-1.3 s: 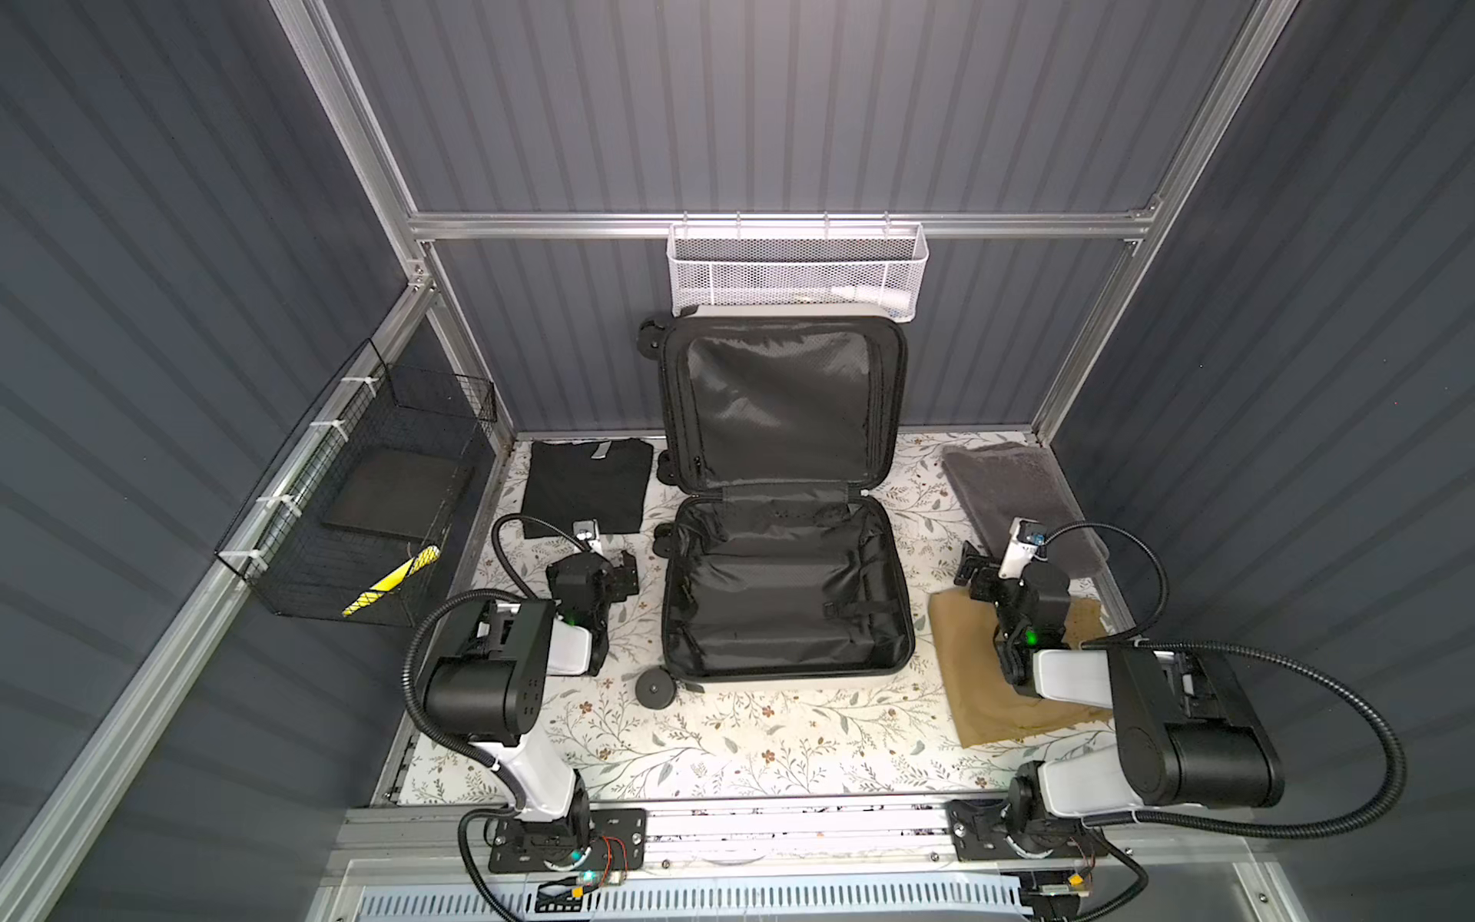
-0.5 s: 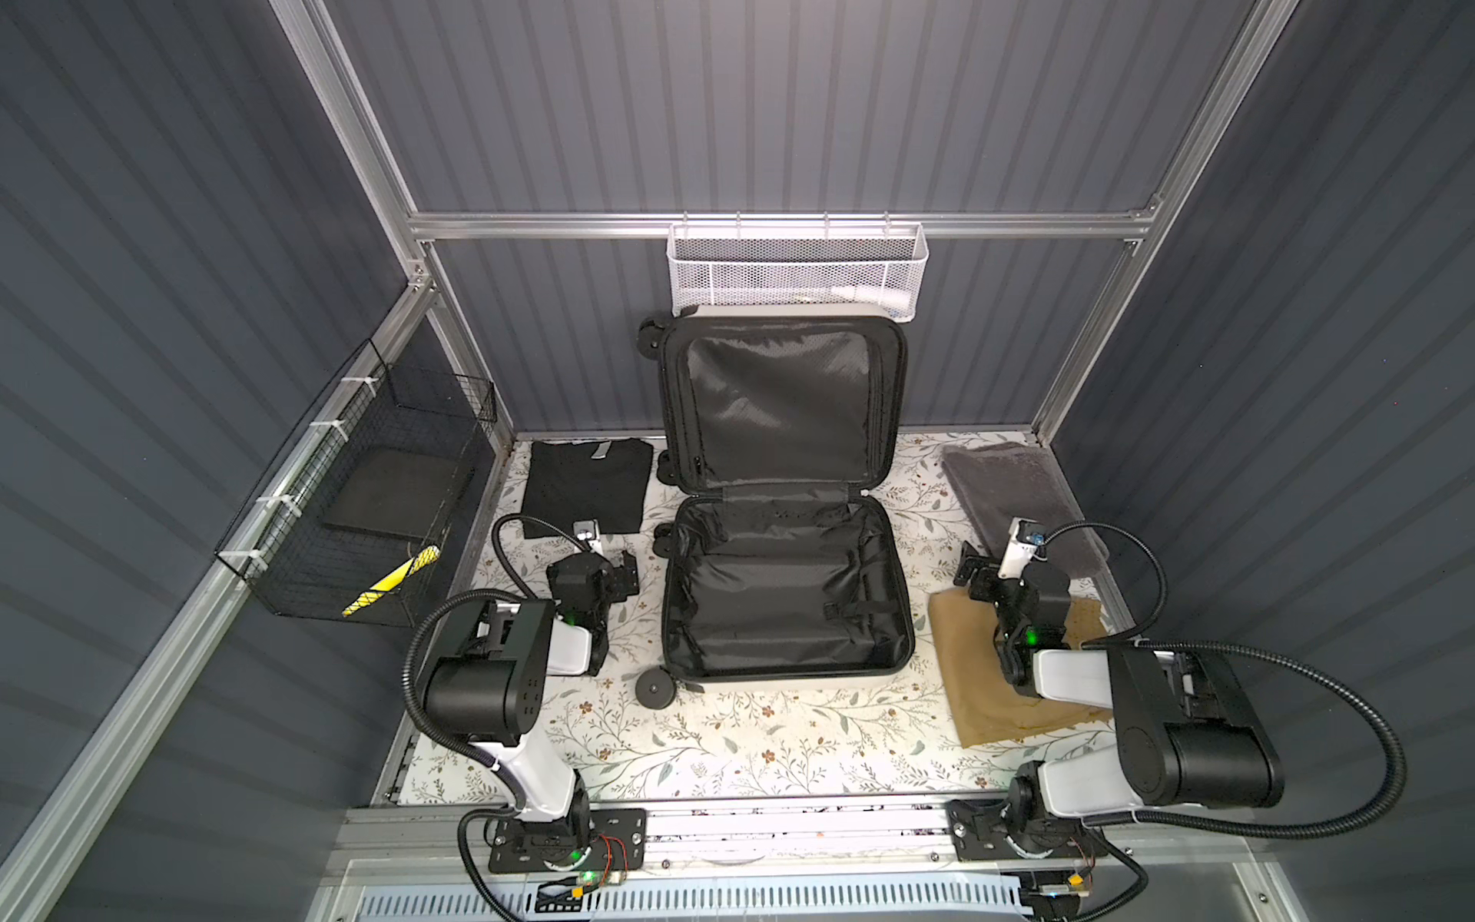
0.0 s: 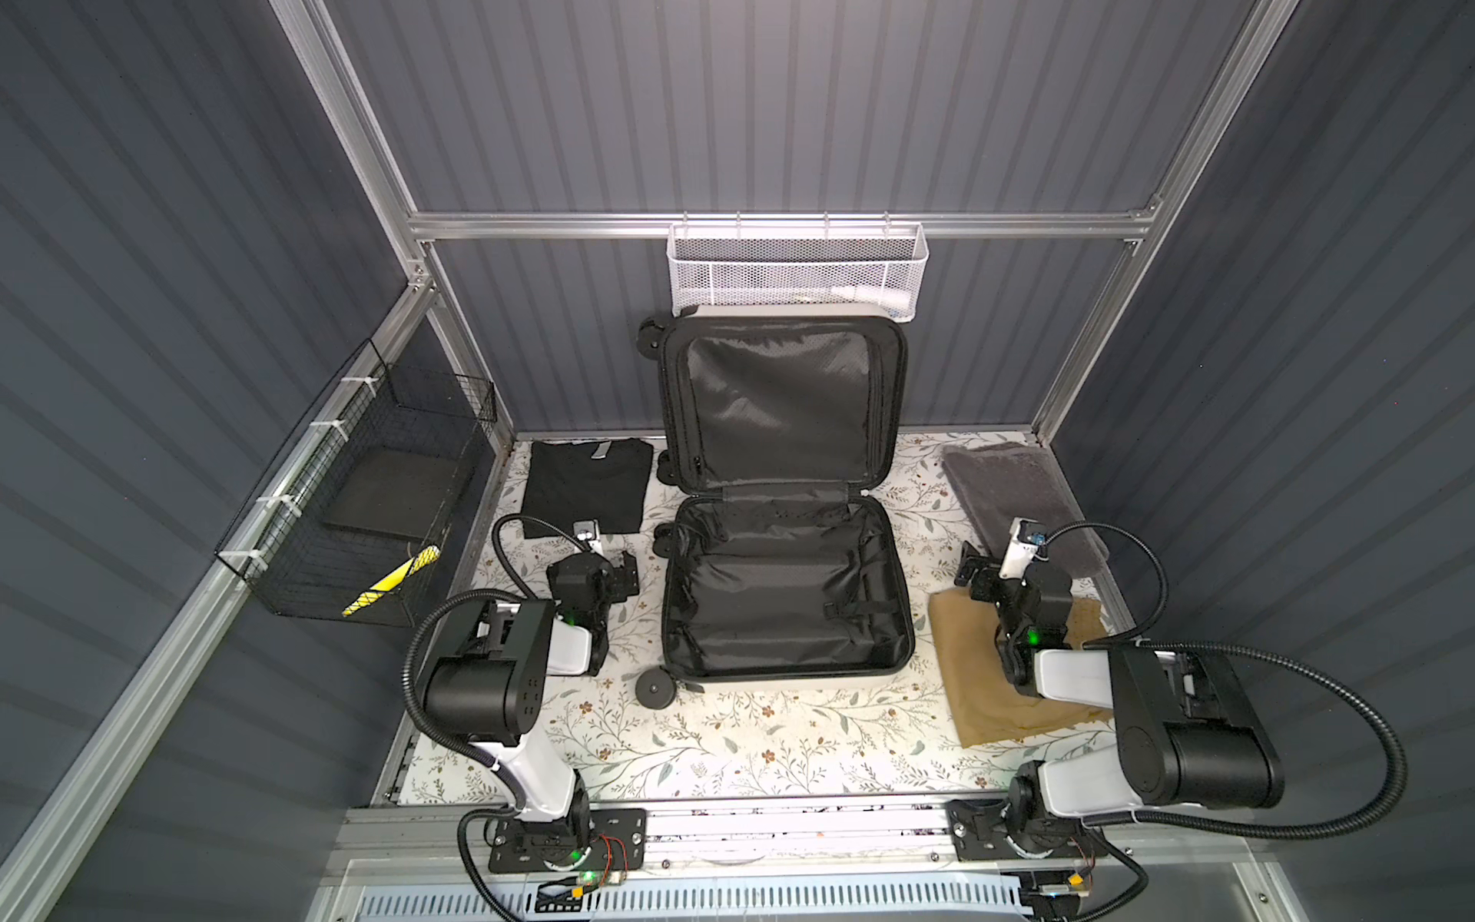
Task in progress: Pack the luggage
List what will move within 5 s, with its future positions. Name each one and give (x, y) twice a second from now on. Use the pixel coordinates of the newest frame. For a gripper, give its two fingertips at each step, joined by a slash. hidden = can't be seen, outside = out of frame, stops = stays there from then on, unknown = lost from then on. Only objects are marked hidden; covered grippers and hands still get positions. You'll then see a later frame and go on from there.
white toiletry tube: hidden hidden hidden (583, 604) (585, 603) (587, 602) (589, 602) (602, 567) (659, 523) (747, 514) (788, 530)
robot's left gripper: (571, 560)/(625, 555) (564, 545)/(620, 538) (551, 563)/(608, 544) (553, 616)/(609, 599) (562, 614)/(605, 602) (574, 611)/(604, 601) (581, 617)/(601, 610) (593, 596)/(605, 592) (661, 555)/(672, 555) (731, 550)/(741, 552) (771, 562)/(780, 566)
robot's right gripper: (964, 544)/(1019, 553) (999, 518)/(1057, 538) (968, 489)/(1006, 514) (809, 528)/(851, 533) (775, 553)/(816, 555) (774, 552)/(815, 555) (769, 545)/(811, 549) (756, 536)/(797, 544) (755, 524)/(786, 540) (768, 504)/(793, 524) (799, 497)/(813, 513)

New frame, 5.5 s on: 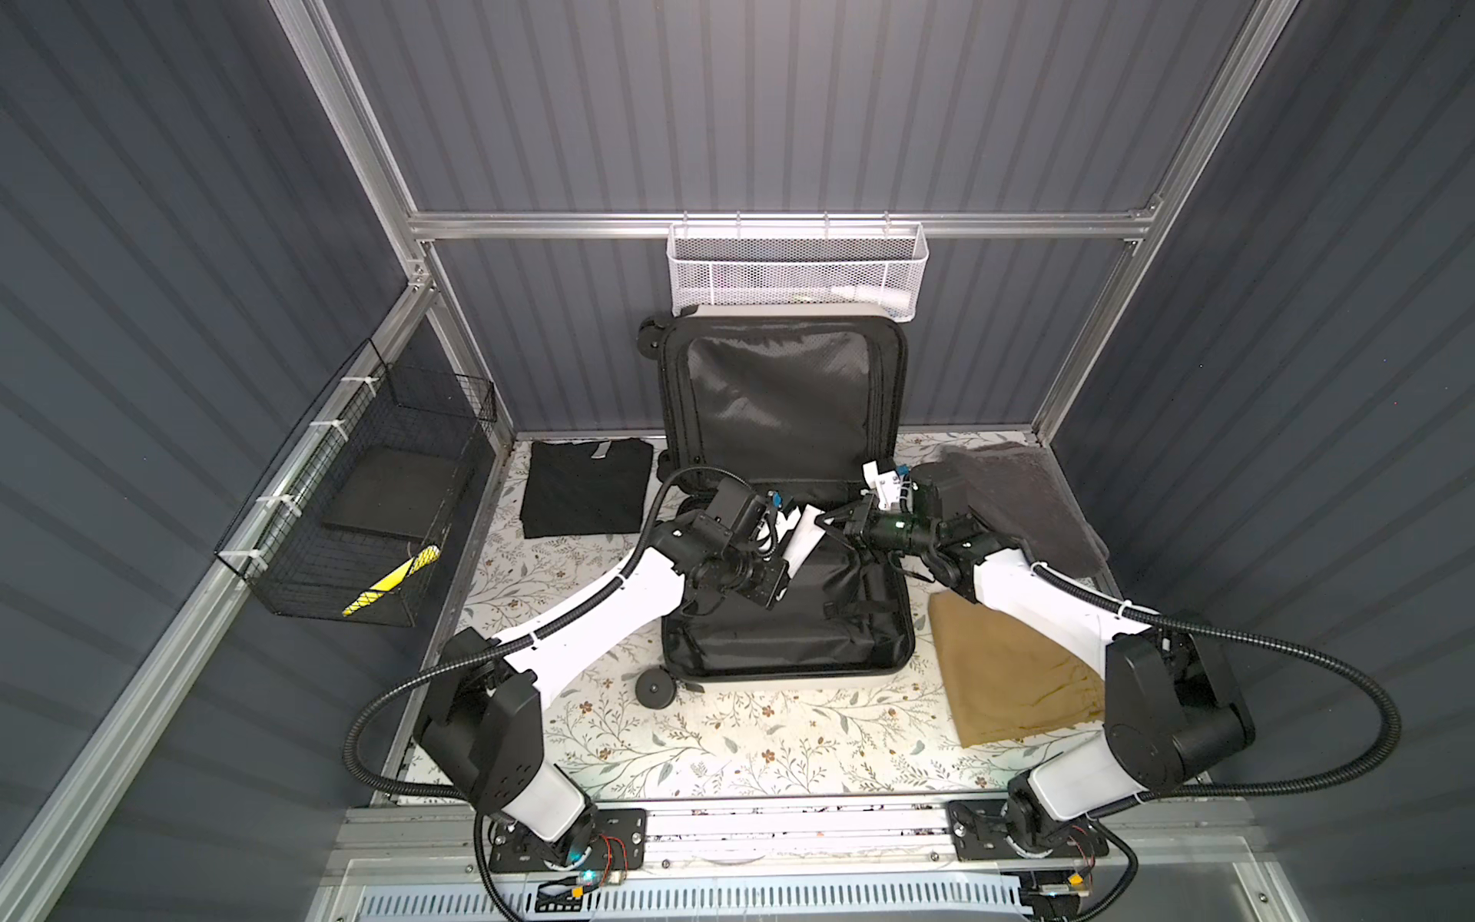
white toiletry tube: (797, 546) (788, 568) (781, 583) stops
robot's left gripper: (777, 576)/(785, 581) (769, 591)/(783, 601) (732, 552)/(768, 576) (727, 530)/(774, 557) (743, 539)/(795, 549) (814, 574)/(868, 579) (941, 612)/(1004, 624) (957, 650)/(1020, 666) (940, 650)/(999, 668) (938, 655)/(998, 673) (940, 675)/(1001, 687)
robot's right gripper: (815, 523)/(815, 524) (830, 563)/(831, 564) (817, 561)/(833, 583) (813, 544)/(837, 572) (853, 521)/(886, 552) (937, 534)/(974, 574) (1020, 579)/(1045, 634) (1067, 596)/(1079, 658) (1071, 603)/(1080, 664) (1070, 622)/(1073, 684) (1074, 628)/(1073, 691)

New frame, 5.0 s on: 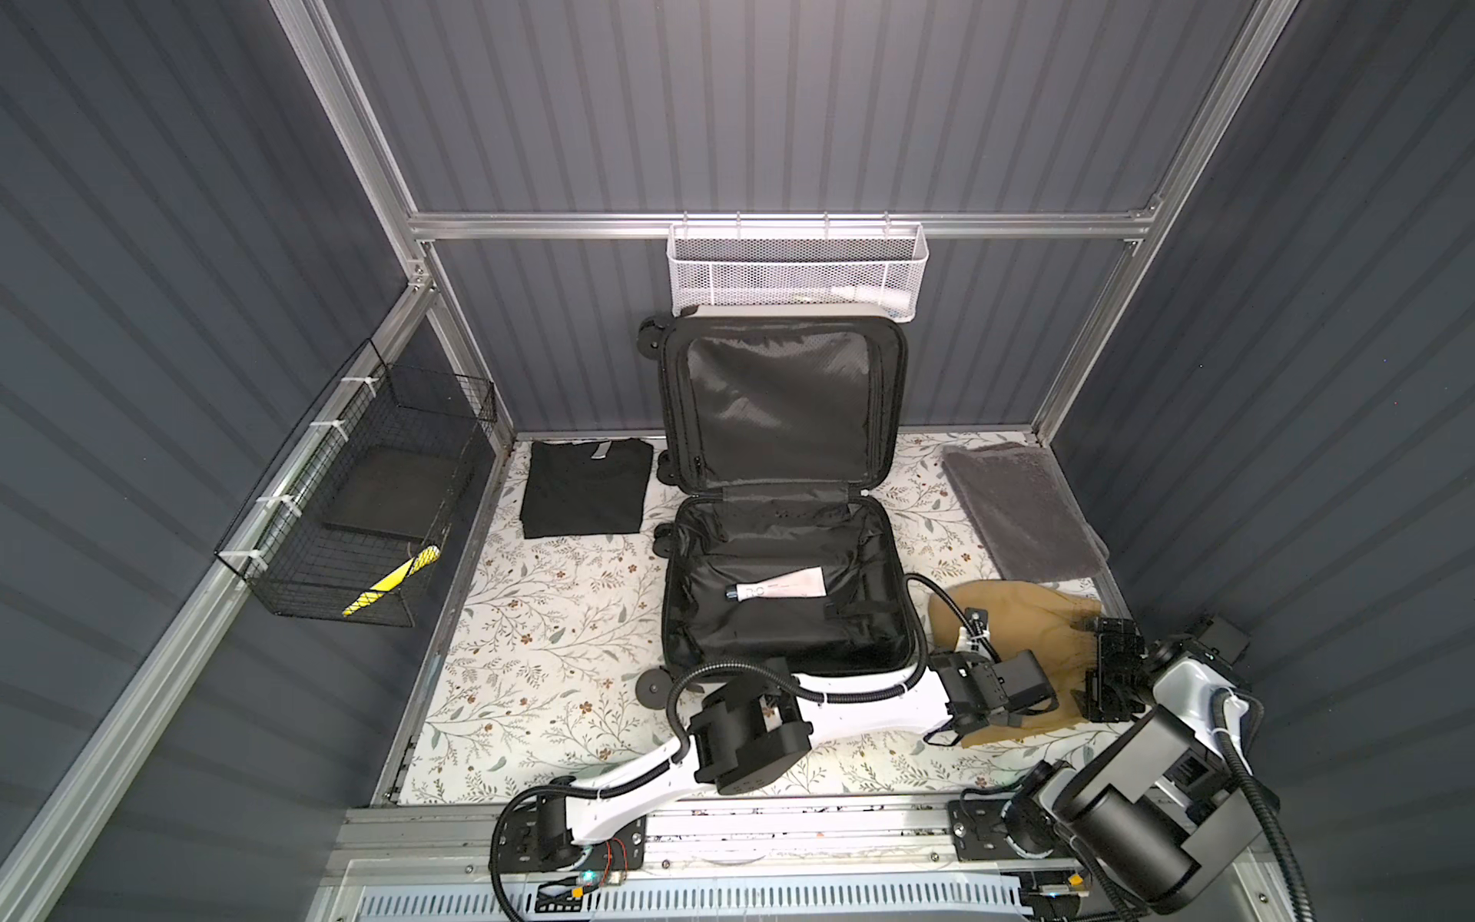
folded tan shorts: (1023, 662) (1023, 662) (1023, 659) (1022, 654) (1018, 643) (1016, 643) (1015, 643) (1012, 643) (1010, 635) (1007, 625) (973, 551)
robot's left gripper: (940, 675)/(1001, 687) (943, 674)/(1001, 682) (952, 667)/(985, 671) (975, 659)/(977, 660) (949, 632)/(951, 633) (947, 634)/(949, 635) (947, 635)/(950, 636) (948, 636)/(951, 637) (954, 636)/(957, 637) (981, 609)/(983, 610) (932, 531)/(935, 532)
robot's right gripper: (1074, 628)/(1073, 691) (1073, 630)/(1072, 693) (1073, 631)/(1072, 694) (1071, 624)/(1069, 686) (1071, 621)/(1083, 684) (1088, 667)/(1108, 734) (1069, 671)/(1087, 736) (1069, 667)/(1080, 714) (1071, 679)/(1072, 682) (1070, 645)/(1071, 650) (1038, 571)/(1038, 574)

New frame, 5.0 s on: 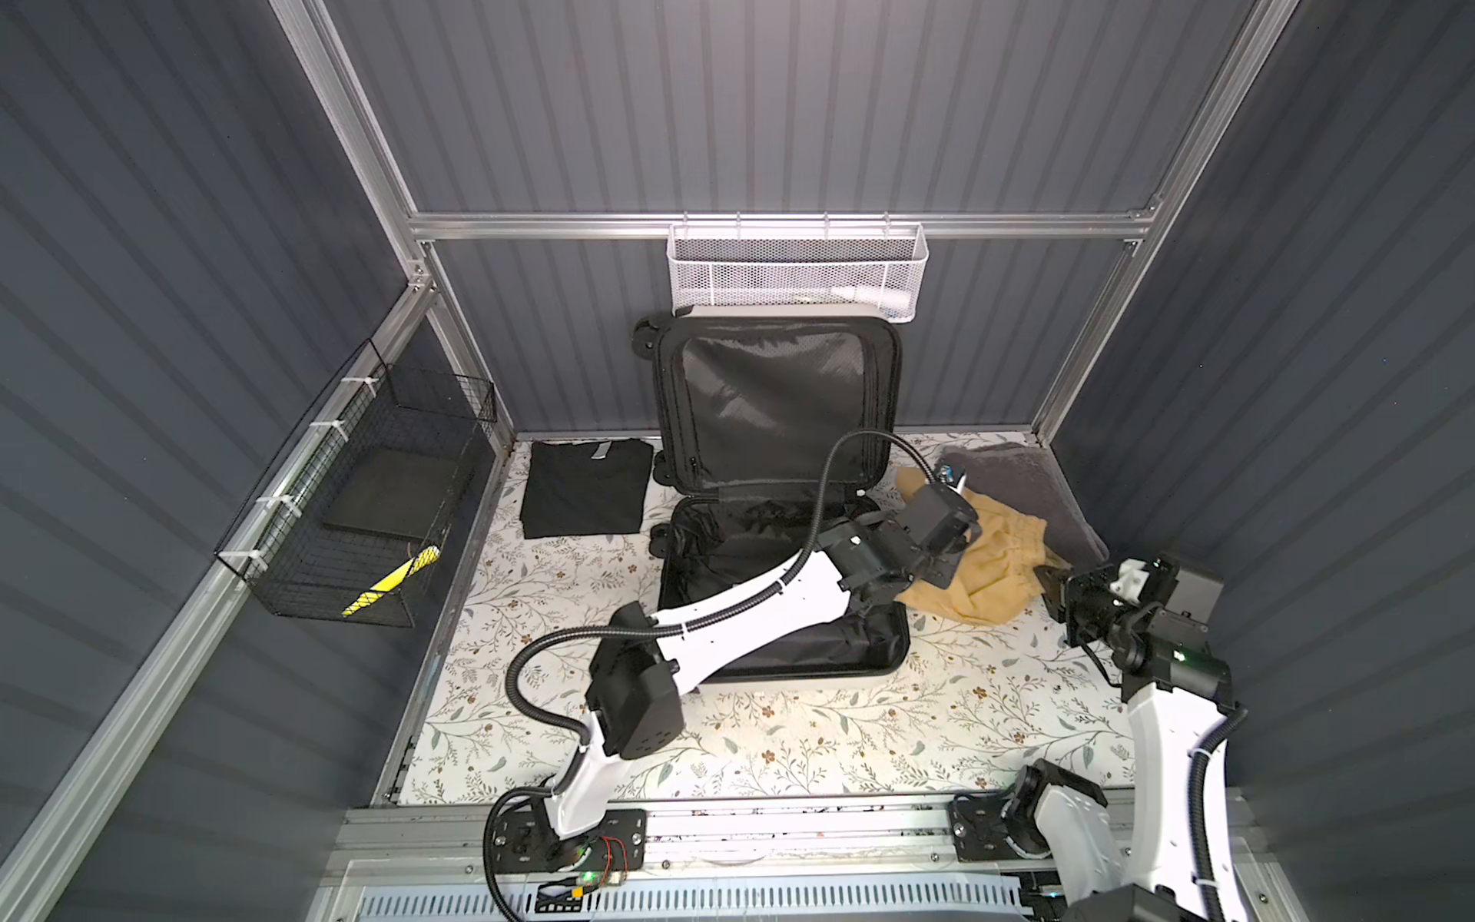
folded tan shorts: (973, 551) (848, 546) (786, 552) (769, 569) (767, 584) (773, 591) stops
robot's left gripper: (932, 531)/(935, 532) (792, 521)/(794, 521) (717, 547)/(719, 548) (715, 572)/(718, 573) (709, 594)/(711, 594) (677, 586)/(735, 586) (702, 538)/(761, 540) (715, 550)/(770, 556) (722, 527)/(777, 533) (706, 503)/(765, 506) (624, 530)/(680, 521)
robot's right gripper: (1038, 571)/(1038, 574) (923, 544)/(925, 547) (844, 547)/(846, 550) (837, 581)/(840, 584) (835, 596)/(838, 599) (846, 580)/(873, 605) (818, 561)/(842, 581) (814, 596)/(834, 613) (826, 579)/(847, 598) (801, 547)/(825, 567) (807, 544)/(835, 566)

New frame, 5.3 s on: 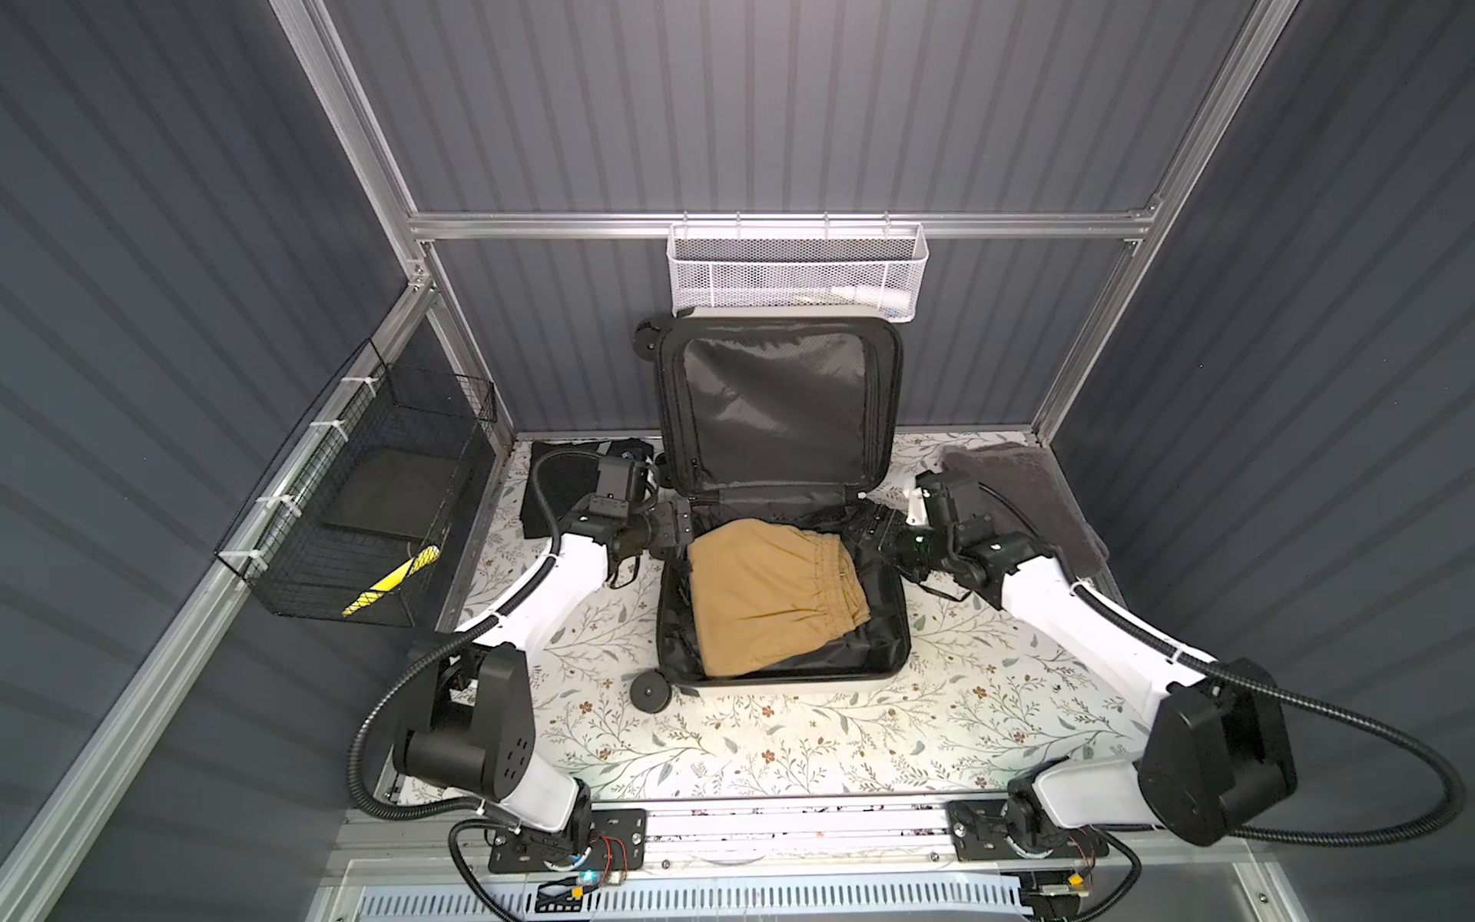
open black suitcase: (779, 502) (779, 502) (785, 502) (818, 502) (856, 502) (871, 502) stops
folded tan shorts: (772, 595) (772, 595) (778, 595) (810, 597) (844, 598) (857, 599) stops
robot's left gripper: (636, 526)/(690, 519) (656, 536)/(707, 530) (672, 534)/(720, 527) (717, 530)/(765, 528) (753, 527)/(802, 529) (756, 521)/(805, 522) (679, 505)/(734, 500) (618, 537)/(668, 532) (621, 522)/(654, 524) (608, 526)/(639, 526) (617, 527)/(639, 527)
robot's right gripper: (845, 529)/(877, 552) (864, 562)/(907, 580) (882, 569)/(921, 590) (917, 568)/(954, 594) (953, 565)/(987, 596) (955, 562)/(991, 595) (967, 503)/(1000, 539) (865, 530)/(899, 550) (815, 573)/(849, 584) stops

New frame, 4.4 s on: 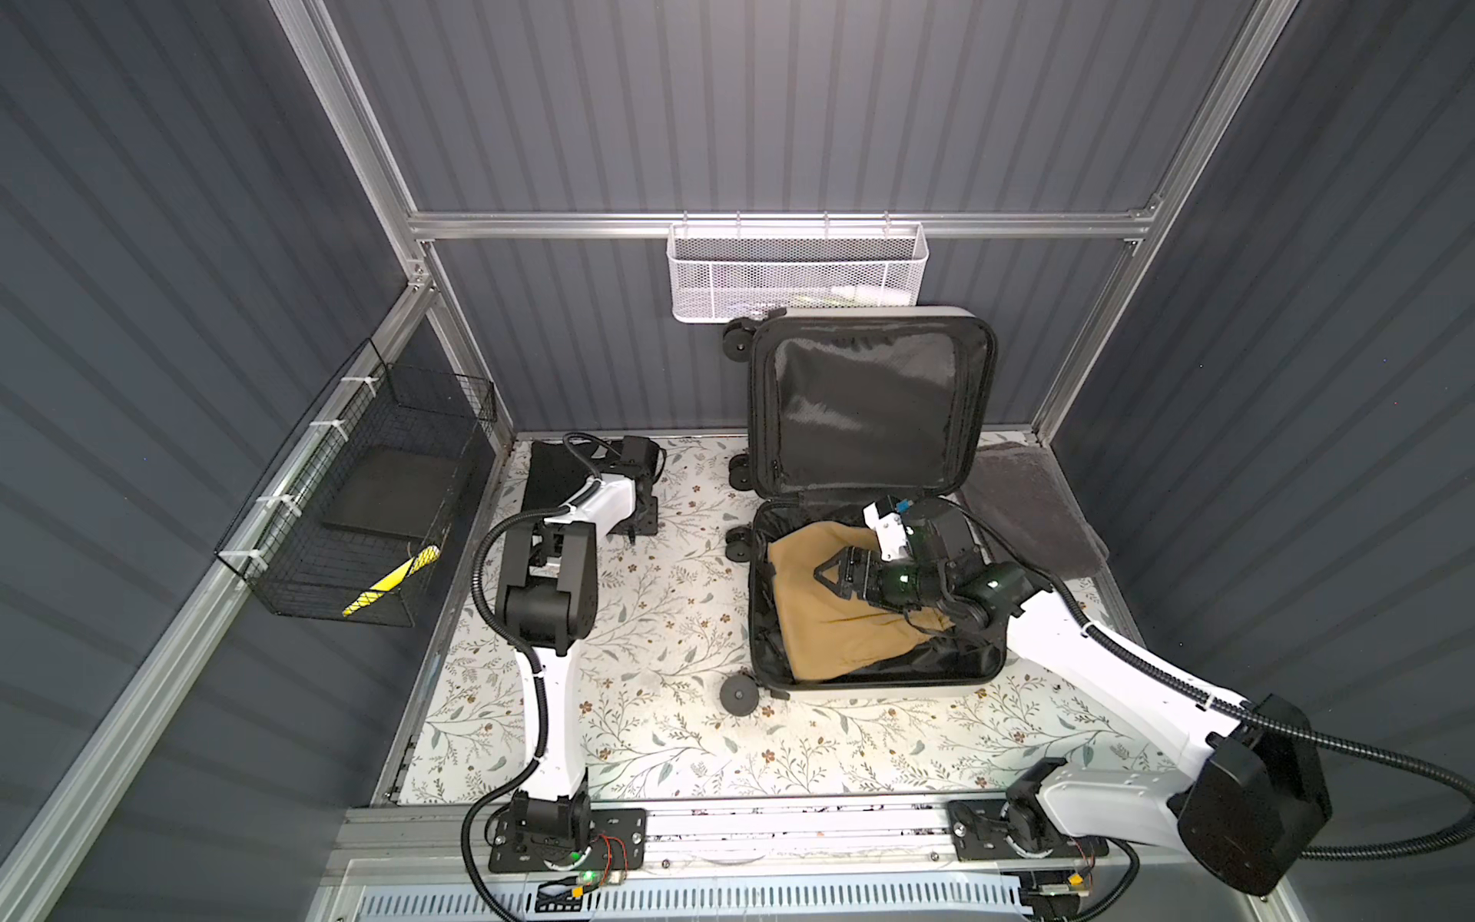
folded black t-shirt: (585, 486) (588, 491) (591, 495) (602, 519) (628, 576) stops
robot's left gripper: (609, 525)/(641, 526) (616, 526)/(640, 527) (629, 529)/(631, 529) (637, 574)/(638, 574) (663, 640)/(690, 632) (596, 584)/(649, 568) (578, 558)/(629, 549) (558, 547)/(607, 540) stops
robot's right gripper: (815, 574)/(849, 585) (815, 569)/(850, 580) (815, 559)/(850, 570) (800, 540)/(834, 550) (768, 548)/(803, 556) (728, 571)/(765, 575) (688, 615)/(727, 615) (676, 635)/(712, 638) (666, 640)/(705, 643) (652, 640)/(696, 641) (653, 648)/(700, 650)

